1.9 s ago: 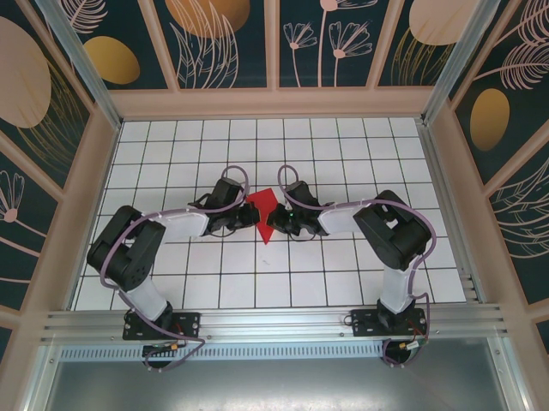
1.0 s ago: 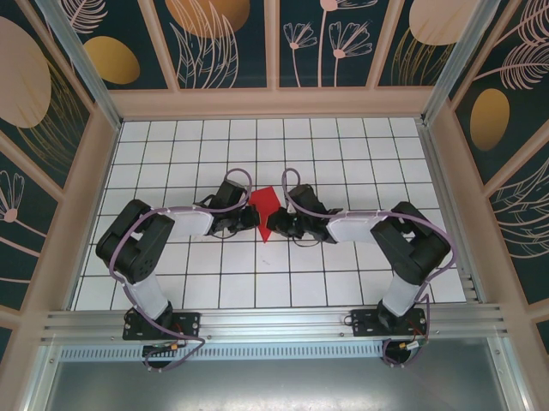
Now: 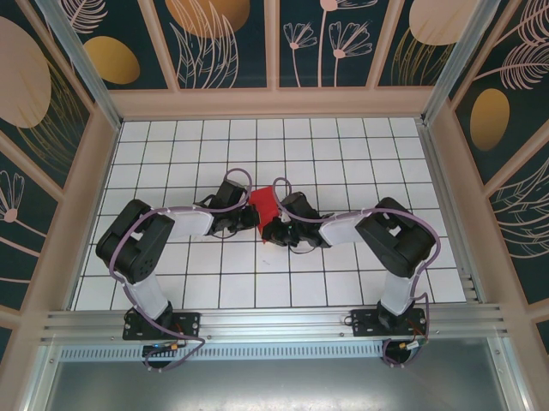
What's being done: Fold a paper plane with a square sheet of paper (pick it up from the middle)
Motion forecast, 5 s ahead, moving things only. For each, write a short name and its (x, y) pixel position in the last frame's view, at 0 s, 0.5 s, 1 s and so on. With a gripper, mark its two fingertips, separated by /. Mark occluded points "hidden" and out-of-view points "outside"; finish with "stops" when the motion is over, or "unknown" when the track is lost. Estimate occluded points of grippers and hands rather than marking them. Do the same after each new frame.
robot's right gripper: (262, 236)/(265, 237) (262, 237)/(265, 238) (262, 236)/(265, 237) (262, 235)/(264, 236) (262, 235)/(264, 236) (262, 235)/(264, 236) (261, 235)/(264, 236) (258, 240)/(261, 240) (268, 223)/(270, 224) stops

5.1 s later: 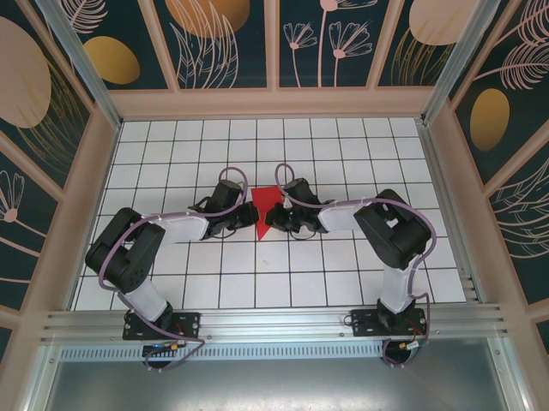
red folded paper: (266, 208) (267, 207) (267, 207) (268, 206) (268, 206) (267, 206) (265, 206) (261, 203) (261, 200) (265, 197) (261, 210)
robot's left gripper: (256, 216)/(257, 215) (256, 217)/(258, 217) (257, 225)/(260, 224) (263, 225)/(264, 225) (261, 230)/(262, 230) (261, 230)/(261, 230) (260, 230)/(260, 230) (260, 230)/(260, 230) (260, 230)/(260, 230) (252, 233)/(253, 233) (253, 229)/(255, 228)
robot's right gripper: (266, 222)/(268, 222) (266, 222)/(268, 223) (267, 220)/(269, 221) (267, 220)/(269, 221) (267, 220)/(269, 221) (266, 214)/(268, 214) (265, 221)/(266, 222) (269, 214)/(270, 214) (274, 202)/(275, 202) (278, 198)/(280, 198) (268, 224)/(269, 225)

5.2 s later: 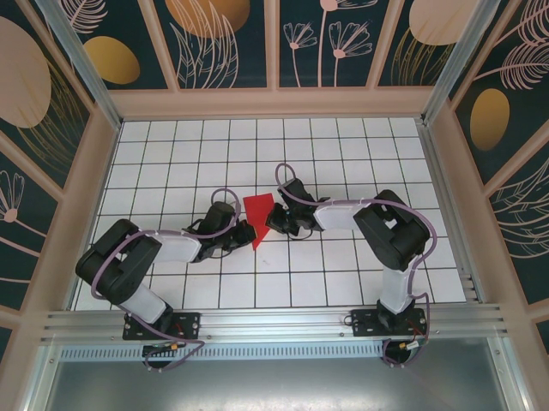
robot's left gripper: (254, 234)/(255, 234) (254, 234)/(255, 234) (254, 234)/(255, 234) (254, 234)/(255, 234) (254, 234)/(255, 234) (254, 233)/(255, 233) (247, 231)/(253, 230) (246, 223)/(252, 222) (246, 222)/(249, 222) stops
robot's right gripper: (268, 224)/(270, 225) (269, 221)/(271, 221) (280, 208)/(282, 209) (266, 215)/(267, 216) (265, 224)/(265, 224) (274, 214)/(275, 215) (286, 201)/(293, 203) (276, 216)/(285, 221) (270, 219)/(279, 224) stops

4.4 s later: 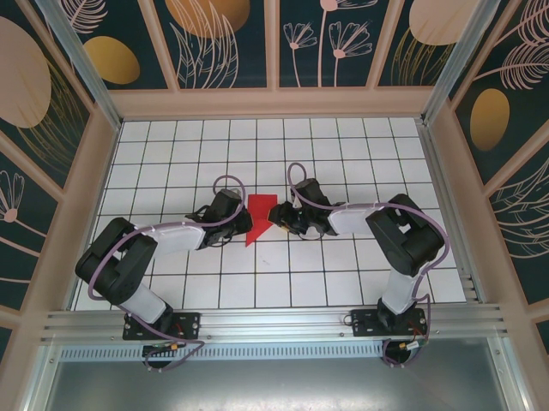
red folded paper: (260, 215) (259, 215) (258, 215) (260, 214) (261, 213) (277, 213) (289, 213) stops
robot's left gripper: (246, 221)/(249, 221) (244, 223)/(246, 223) (243, 224)/(245, 224) (243, 224)/(245, 224) (240, 223)/(246, 221) (232, 202)/(257, 199) (244, 209)/(264, 214) (257, 213)/(273, 222) (271, 215)/(283, 228) (276, 218)/(282, 229) (278, 218)/(283, 225)
robot's right gripper: (269, 219)/(278, 224) (268, 218)/(277, 223) (267, 216)/(274, 221) (262, 217)/(268, 221) (263, 220)/(264, 221) (280, 206)/(280, 206) (290, 213)/(291, 214) (292, 222)/(292, 223) (291, 220)/(292, 220) stops

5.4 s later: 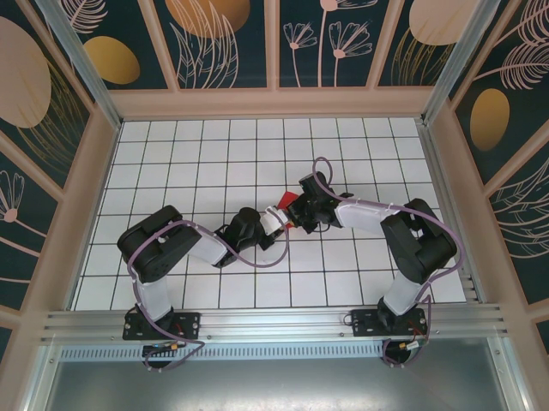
robot's right gripper: (288, 217)/(289, 218) (293, 200)/(301, 209) (297, 209)/(302, 213) (293, 215)/(296, 218) (290, 214)/(296, 219) (288, 213)/(294, 218) (291, 211)/(296, 216) (286, 208)/(292, 213) (283, 212)/(291, 218) stops

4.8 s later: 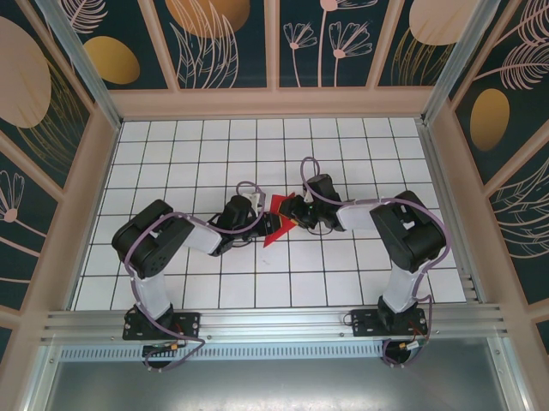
robot's left gripper: (276, 222)/(281, 221) (273, 222)/(279, 221) (276, 225)/(278, 225) (268, 215)/(275, 215) (271, 220)/(277, 220) (272, 218)/(278, 217) (269, 219)/(274, 219) (270, 220)/(273, 220) (270, 212)/(274, 212) (264, 210)/(270, 209) (265, 222)/(271, 221)

